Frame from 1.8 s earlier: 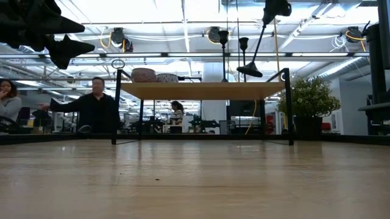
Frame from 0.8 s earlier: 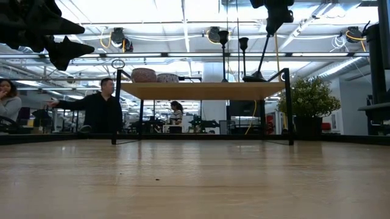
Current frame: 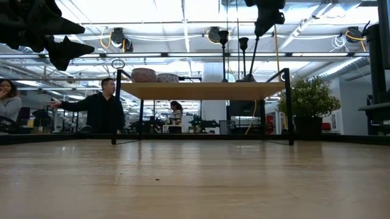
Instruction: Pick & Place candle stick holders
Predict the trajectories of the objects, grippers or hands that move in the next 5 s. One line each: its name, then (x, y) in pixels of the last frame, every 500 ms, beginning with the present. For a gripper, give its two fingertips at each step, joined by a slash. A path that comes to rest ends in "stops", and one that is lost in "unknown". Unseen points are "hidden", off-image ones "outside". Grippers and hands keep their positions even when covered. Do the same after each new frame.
black candlestick holder: (254, 54) (257, 53) (256, 45) (256, 42) (257, 44) (261, 50) (261, 52) (263, 53) (263, 54) (263, 54) (255, 54)
robot's right gripper: (257, 35)/(259, 38) (263, 37)/(263, 37) (266, 29)/(266, 30) (264, 22)/(264, 22) (266, 29)/(266, 29) (269, 34)/(269, 34) (269, 35)/(269, 35) (268, 33)/(269, 36) (269, 35)/(270, 37) (270, 32)/(271, 35) (267, 19)/(268, 23)

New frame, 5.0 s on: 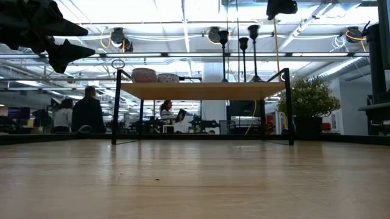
robot's left gripper: (96, 52)/(88, 32) (95, 52)/(88, 32) (94, 46)/(83, 25) (94, 40)/(79, 19) (94, 39)/(79, 19) (94, 39)/(79, 20) (94, 38)/(78, 20) (94, 39)/(78, 22) stops
robot's right gripper: (267, 19)/(268, 23) outside outside (307, 15)/(307, 15) (316, 30)/(316, 30) (316, 43)/(316, 43) (307, 59)/(307, 60) (305, 72)/(305, 72) (303, 60)/(302, 60) (302, 53)/(302, 53) (302, 53)/(302, 53)

